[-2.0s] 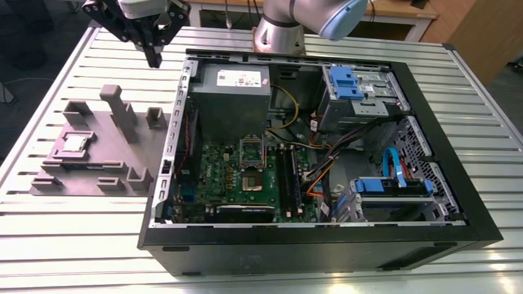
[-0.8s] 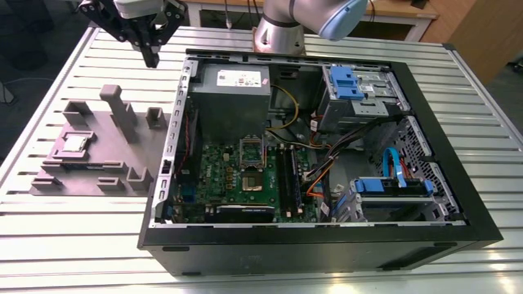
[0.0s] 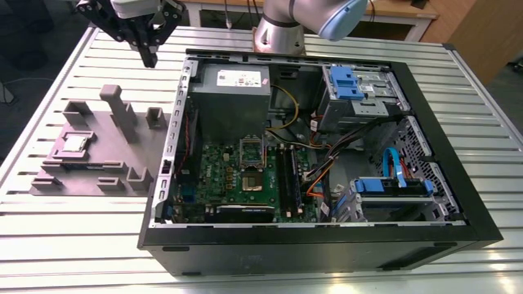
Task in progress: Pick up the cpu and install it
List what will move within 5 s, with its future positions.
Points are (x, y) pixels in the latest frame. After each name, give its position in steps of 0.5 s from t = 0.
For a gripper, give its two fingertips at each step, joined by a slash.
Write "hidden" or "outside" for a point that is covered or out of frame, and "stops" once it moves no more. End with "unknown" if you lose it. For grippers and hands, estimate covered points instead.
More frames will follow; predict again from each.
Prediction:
gripper: (152, 65)/(152, 65) (151, 65)/(151, 65) (150, 65)/(150, 65) (149, 65)/(149, 65) (148, 65)/(148, 65) (147, 65)/(146, 65) (146, 65)/(145, 65) (144, 65)/(144, 65) (142, 66)/(142, 65) stops

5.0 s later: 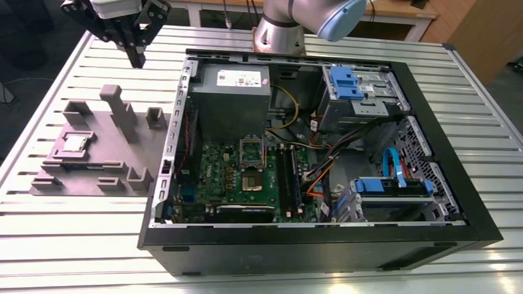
gripper: (140, 66)/(140, 66) (140, 66)/(139, 66) (138, 66)/(137, 66) (136, 66)/(136, 66) (134, 66)/(134, 66) (132, 66)/(132, 66) (131, 66)/(131, 66) (129, 66)/(129, 66) (128, 66)/(128, 66) stops

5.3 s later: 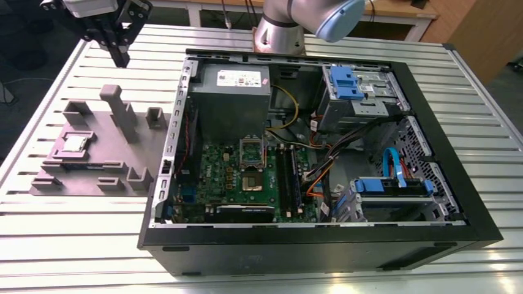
gripper: (124, 65)/(124, 65) (123, 65)/(122, 65) (121, 65)/(121, 65) (120, 65)/(120, 65) (119, 65)/(118, 65) (117, 65)/(117, 65) stops

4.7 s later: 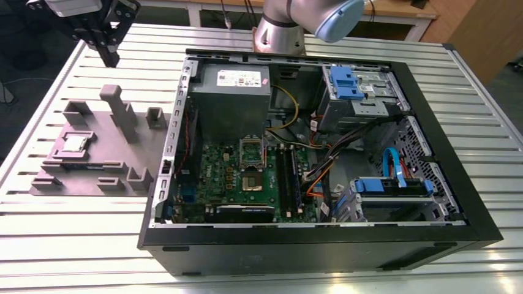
gripper: (114, 65)/(113, 65) (111, 65)/(111, 65) (110, 65)/(110, 65) (110, 65)/(109, 65) (109, 65)/(109, 65) (108, 65)/(108, 65) (107, 65)/(107, 65) (106, 65)/(106, 65) (103, 65)/(103, 65) (98, 65)/(98, 65) (90, 65)/(90, 65)

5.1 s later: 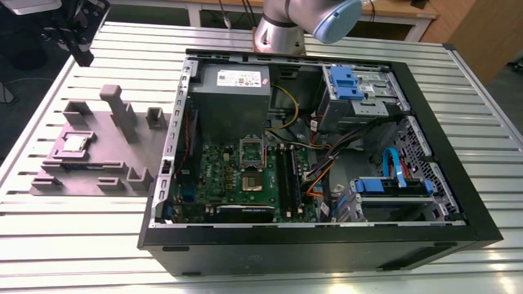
gripper: (89, 65)/(88, 65) (85, 65)/(85, 65) (84, 65)/(84, 65) (83, 65)/(83, 65) (80, 65)/(80, 65) (78, 65)/(78, 65) (75, 65)/(75, 65) (73, 65)/(73, 65) (70, 65)/(70, 65) (68, 64)/(68, 64) (64, 64)/(64, 64)

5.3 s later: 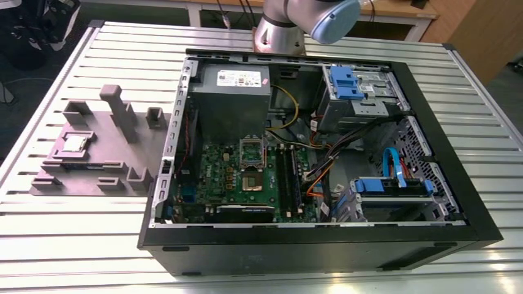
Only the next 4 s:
gripper: (61, 64)/(61, 64) (57, 65)/(56, 65) (53, 65)/(53, 65) (46, 65)/(46, 65) (43, 65)/(43, 65) (42, 65)/(42, 65) (40, 65)/(40, 65) (37, 65)/(37, 65) (31, 65)/(31, 65)

